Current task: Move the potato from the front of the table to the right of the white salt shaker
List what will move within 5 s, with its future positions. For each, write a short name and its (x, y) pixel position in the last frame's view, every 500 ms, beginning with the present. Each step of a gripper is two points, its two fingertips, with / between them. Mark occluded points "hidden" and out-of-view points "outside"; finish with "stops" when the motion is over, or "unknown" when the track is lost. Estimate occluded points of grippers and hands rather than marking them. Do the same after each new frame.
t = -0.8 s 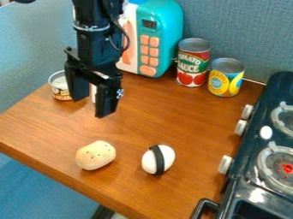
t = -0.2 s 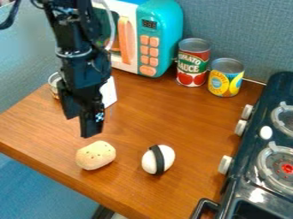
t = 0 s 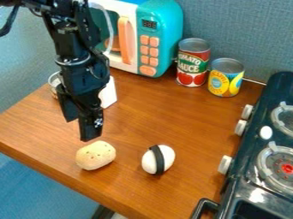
tan toy potato: (95, 155) (95, 155) (94, 155) (100, 153) (111, 128) (130, 99) (147, 98) (151, 104) (147, 103) (149, 106) (151, 107)
black robot gripper: (73, 119)/(91, 138) (82, 136)/(99, 154) (87, 149)/(103, 168) (94, 148)/(109, 165) (106, 125)/(122, 140) (123, 99)/(141, 109) (136, 100)/(158, 106) (141, 106)/(163, 111) (136, 106)/(158, 111) (138, 110)/(161, 117) (138, 113)/(163, 120)

